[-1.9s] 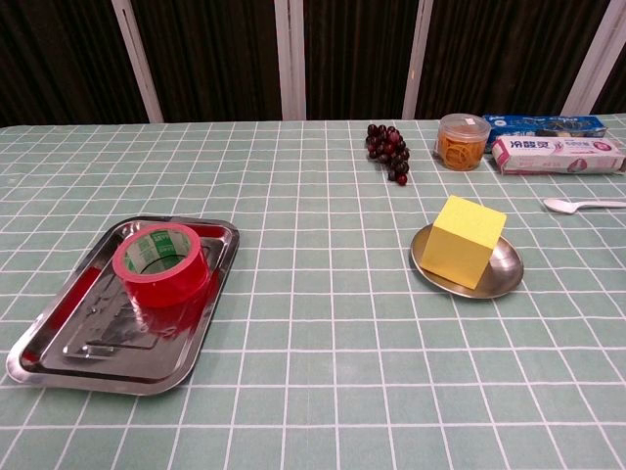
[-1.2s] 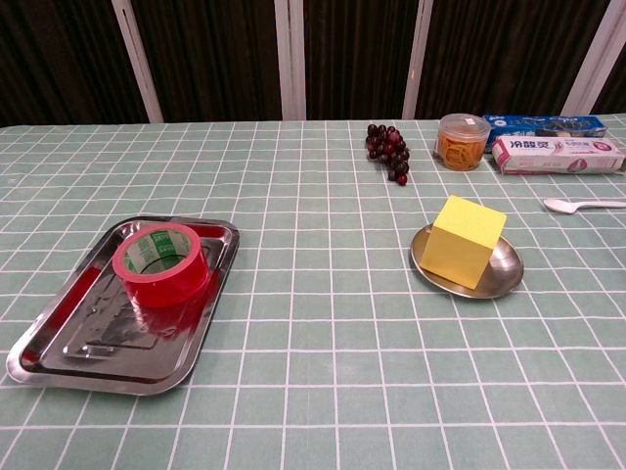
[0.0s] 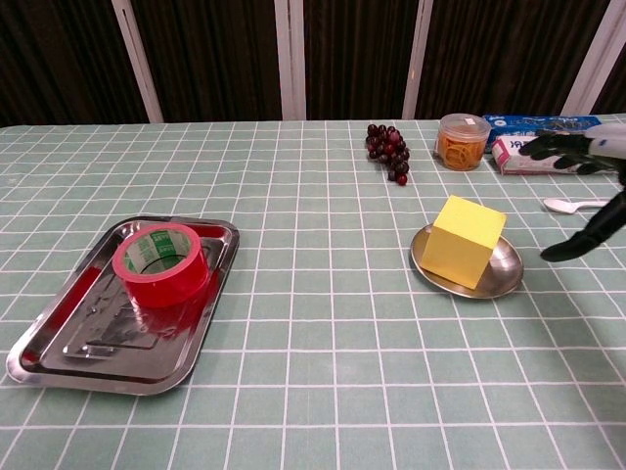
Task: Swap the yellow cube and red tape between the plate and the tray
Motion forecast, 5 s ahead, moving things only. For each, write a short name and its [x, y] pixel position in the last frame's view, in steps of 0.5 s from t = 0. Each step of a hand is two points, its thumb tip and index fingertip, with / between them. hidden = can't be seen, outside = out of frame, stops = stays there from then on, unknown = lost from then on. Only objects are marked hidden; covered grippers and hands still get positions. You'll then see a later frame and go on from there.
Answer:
yellow cube: [463, 242] [463, 242] [470, 249] [453, 222] [382, 208] [344, 222] [329, 224] stops
left robot hand: outside outside outside outside outside outside outside outside outside [140, 287]/[185, 198] [152, 297]/[200, 209]
right robot hand: [544, 256]/[521, 151] [449, 255]/[443, 166] [453, 260]/[446, 205] [433, 232]/[432, 184] [362, 218]/[362, 171] [332, 233]/[328, 179] [360, 232]/[351, 138] [493, 205]/[475, 96] outside outside outside

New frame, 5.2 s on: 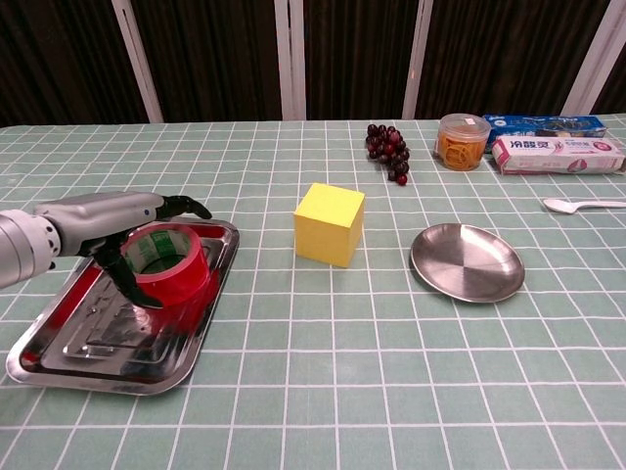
yellow cube: [329, 224] [329, 224] [329, 224] [329, 224] [332, 223] [332, 223] [332, 223] [332, 223] [333, 226] [319, 205] [226, 148]
red tape roll: [161, 264] [160, 272] [173, 249] [272, 257] [323, 308] stops
left robot hand: [159, 305]/[209, 216] [161, 306]/[210, 223] [176, 281]/[218, 206] [271, 293]/[315, 211] [324, 335]/[374, 247] [345, 288]/[395, 189] [326, 212]/[365, 128] [327, 244]/[361, 170] [339, 240]/[365, 184] [329, 214]/[351, 167] [235, 158]/[264, 102]

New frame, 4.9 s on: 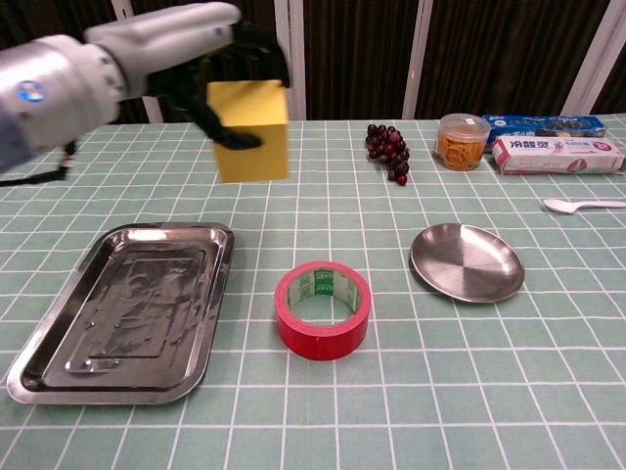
yellow cube: [249, 131] [133, 213] [132, 258] [130, 266] stops
red tape roll: [323, 310] [323, 310] [323, 310] [323, 310] [323, 310] [323, 310] [323, 310] [323, 310] [324, 319] [347, 259] [464, 222]
left robot hand: [259, 142]/[288, 85] [136, 223]/[167, 168] [125, 266]/[166, 199] [116, 247]/[158, 162] outside outside outside outside outside outside outside
right robot hand: outside outside outside outside outside [401, 305]/[337, 183] [307, 341]/[254, 227] [319, 348]/[269, 243] [319, 353]/[282, 281] [340, 290]/[307, 220] [460, 245]/[424, 187]

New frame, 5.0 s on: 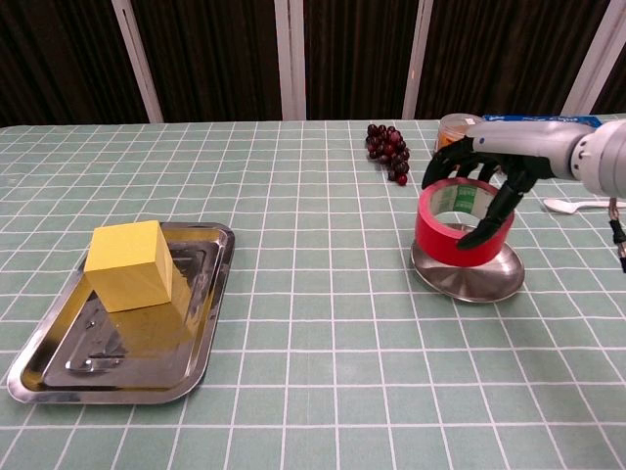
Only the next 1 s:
red tape roll: [464, 222] [476, 256] [471, 259]
right robot hand: [460, 245]/[424, 187] [478, 275]/[439, 218] [473, 243]/[434, 153]

